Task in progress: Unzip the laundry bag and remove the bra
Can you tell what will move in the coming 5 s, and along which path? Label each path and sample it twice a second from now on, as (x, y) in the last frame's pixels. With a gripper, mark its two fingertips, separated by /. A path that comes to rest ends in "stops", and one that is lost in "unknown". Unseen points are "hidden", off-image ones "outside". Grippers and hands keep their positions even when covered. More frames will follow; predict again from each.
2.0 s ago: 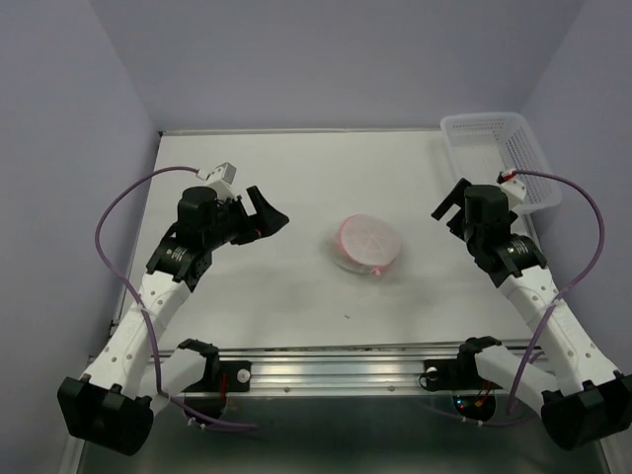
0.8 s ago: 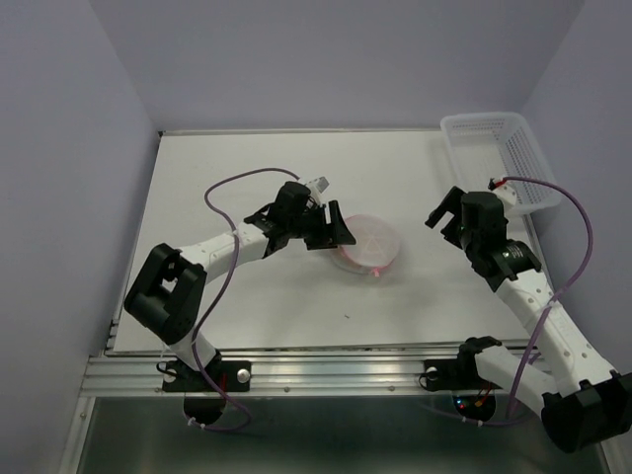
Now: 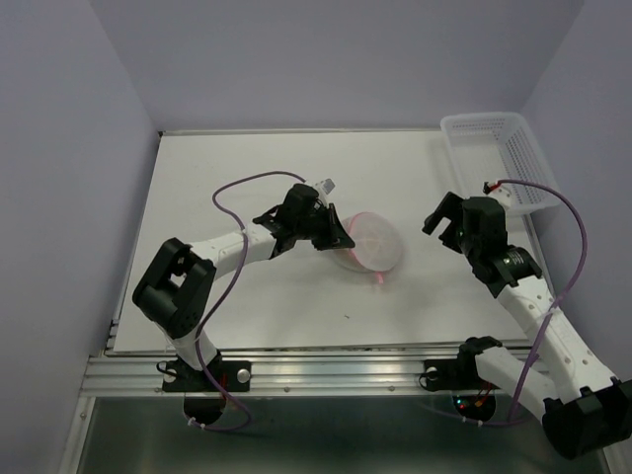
white mesh laundry bag with pink zipper: (368, 243) (357, 231) (347, 229) (345, 229) (344, 230) (343, 230) (342, 230) (338, 230) (341, 226) stops
robot's left gripper: (354, 244)/(354, 244) (351, 228)/(351, 228) (339, 226)/(339, 226) (338, 226)/(338, 226) (337, 228)/(337, 228) (337, 228)/(337, 228) (337, 227)/(337, 227) (322, 224)/(322, 224) (316, 221)/(316, 221) (307, 206)/(329, 200) (309, 235)/(331, 225)
robot's right gripper: (427, 219)/(458, 235) (390, 238)/(418, 243) (362, 270)/(386, 269) (354, 258)/(371, 258) (358, 248)/(369, 249) (358, 246)/(367, 248) (363, 247)/(363, 247) (366, 251)/(366, 251) (372, 250)/(372, 250) (359, 256)/(359, 256) (340, 262)/(340, 262)

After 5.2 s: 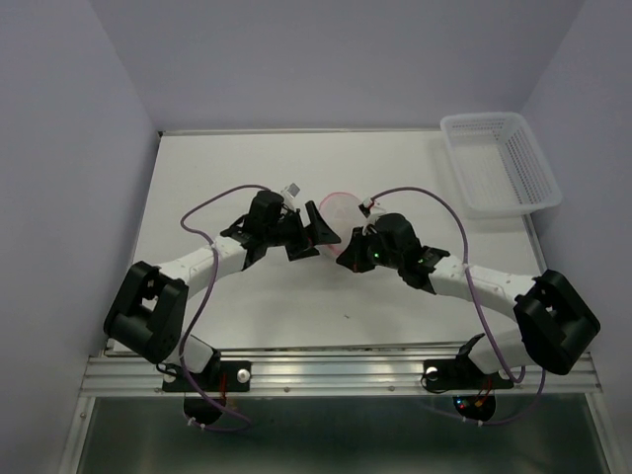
white mesh laundry bag with pink zipper: (342, 224) (339, 226) (336, 228) (349, 227) (349, 221) (354, 229) (356, 233) (357, 233) (356, 236) (354, 233) (349, 221)
robot's left gripper: (318, 250)/(339, 238) (339, 241)/(339, 241) (341, 238)/(342, 238) (337, 238)/(338, 238) (332, 220)/(334, 219) (323, 208)/(342, 200) (321, 246)/(338, 233) (340, 239)/(351, 226) (347, 234)/(347, 234) (346, 229)/(346, 229) (340, 213)/(340, 213)
robot's right gripper: (335, 261)/(335, 261) (336, 260)/(336, 260) (352, 254)/(352, 254) (382, 232)/(382, 232) (380, 224)/(380, 224) (348, 259)/(348, 259) (348, 254)/(348, 254) (346, 257)/(346, 257) (347, 258)/(347, 258) (362, 255)/(362, 255) (382, 238)/(382, 238)

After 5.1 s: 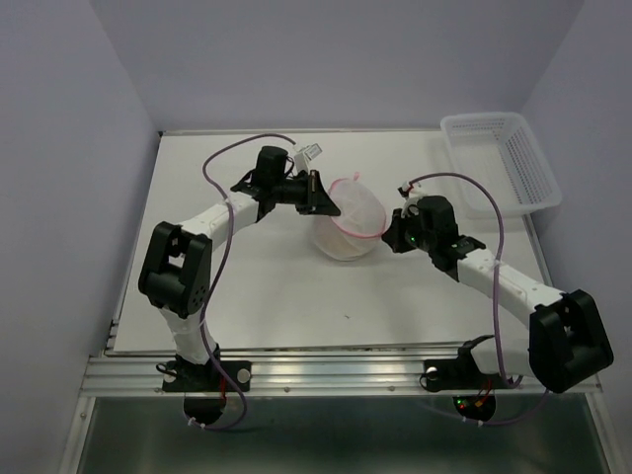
robot's left gripper: (339, 212)/(339, 212) (334, 212)/(334, 212) (324, 203)/(343, 201) (312, 229)/(332, 219) (332, 239)/(348, 227) (347, 234)/(347, 234) (346, 225)/(346, 225) (344, 225)/(344, 225) (340, 220)/(340, 220) (334, 226)/(334, 226) (339, 228)/(339, 228)
robot's right gripper: (385, 236)/(385, 236) (386, 232)/(386, 232) (379, 236)/(379, 236) (353, 251)/(353, 251) (352, 251)/(352, 251) (355, 252)/(355, 252) (370, 248)/(370, 248) (391, 227)/(391, 227) (390, 226)/(390, 226) (382, 235)/(406, 231) (365, 194)/(381, 176)

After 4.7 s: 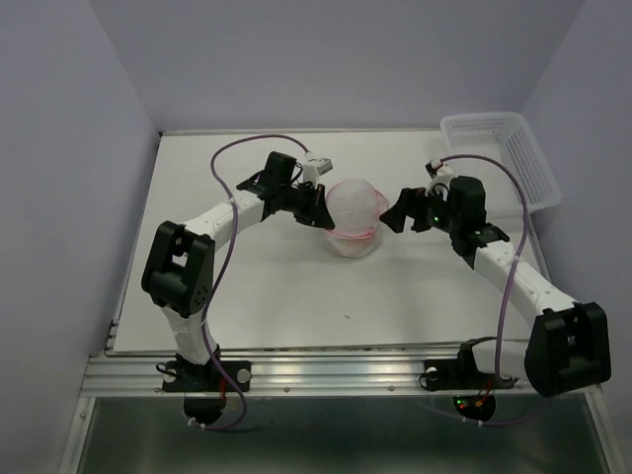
white mesh laundry bag with pink zipper: (354, 217) (356, 218) (355, 218) (354, 220) (362, 219) (372, 221) (375, 222) (372, 224) (365, 228) (364, 237) (367, 249)
beige bra: hidden hidden hidden hidden hidden (373, 217) (374, 218) (371, 221) (364, 226) (357, 226) (352, 221)
robot's left gripper: (335, 226)/(335, 226) (340, 227)/(340, 227) (340, 227)/(340, 227) (337, 227)/(337, 227) (329, 212)/(348, 221) (313, 200)/(335, 204) (345, 188)/(364, 201) (354, 200)/(365, 208) (357, 198)/(357, 198) (342, 206)/(342, 206) (341, 205)/(341, 205)
robot's right gripper: (379, 217)/(403, 212) (361, 195)/(372, 173) (365, 208)/(363, 185) (367, 204)/(367, 203) (373, 211)/(373, 211) (380, 227)/(380, 226) (382, 229)/(382, 229) (381, 232)/(381, 232) (372, 246)/(372, 246) (369, 257)/(372, 251) (356, 278)/(375, 247)

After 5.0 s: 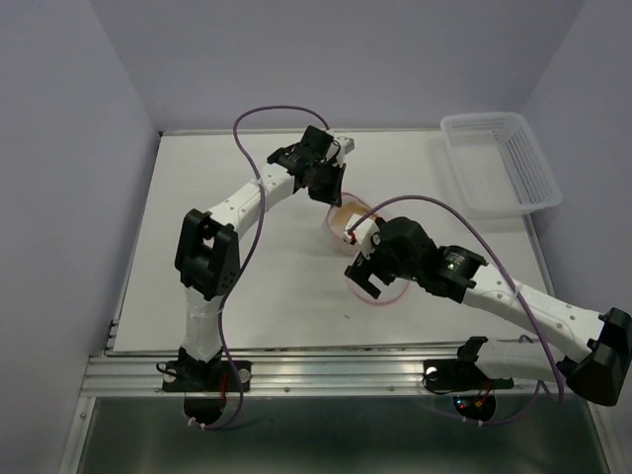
white mesh laundry bag with pink zipper: (367, 249) (372, 252) (374, 249) (375, 247) (375, 244) (378, 244) (370, 232) (353, 223) (354, 228) (360, 225) (367, 222)
beige bra: (352, 221) (350, 228) (350, 230) (350, 230) (349, 231) (349, 233) (345, 230) (341, 216) (344, 218) (357, 212) (380, 201)
robot's left gripper: (341, 205)/(341, 205) (334, 219)/(334, 219) (338, 216)/(338, 216) (338, 216)/(338, 216) (335, 219)/(335, 219) (331, 222)/(331, 222) (331, 224)/(331, 224) (328, 229)/(328, 229) (325, 234)/(325, 234) (329, 234)/(329, 234) (331, 233)/(331, 233)
robot's right gripper: (356, 278)/(375, 247) (330, 247)/(362, 236) (339, 220)/(371, 218) (337, 218)/(368, 216) (330, 224)/(357, 216) (331, 234)/(357, 225) (348, 231)/(348, 231) (336, 210)/(336, 210) (342, 212)/(342, 211) (364, 197)/(365, 197) (396, 183)/(397, 183)

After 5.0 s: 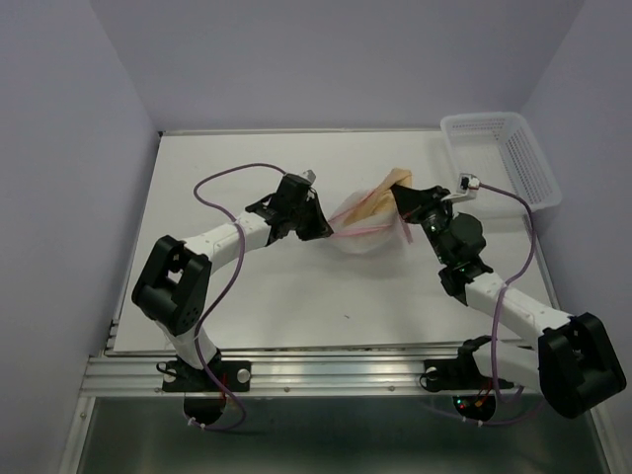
white mesh laundry bag with pink zipper: (367, 222) (361, 240) (361, 240) (361, 240) (361, 240) (361, 240) (361, 240) (364, 236) (372, 221) (364, 212) (343, 226)
beige bra: (380, 201) (431, 158) (490, 130) (498, 161) hidden (492, 185) stops
robot's left gripper: (331, 233)/(331, 233) (318, 244)/(318, 244) (318, 238)/(318, 238) (317, 239)/(317, 239) (317, 238)/(317, 238) (318, 237)/(318, 237) (319, 234)/(319, 234) (320, 234)/(320, 234) (321, 232)/(321, 232) (334, 215)/(334, 215) (337, 223)/(337, 223)
robot's right gripper: (396, 183)/(398, 183) (434, 146)/(436, 147) (505, 111)/(508, 113) (495, 125)/(525, 142) (449, 140)/(482, 152) (407, 240)/(438, 249) (406, 242)/(424, 249) (414, 246)/(415, 246) (438, 201)/(438, 201) (417, 179)/(417, 179) (378, 190)/(378, 189)

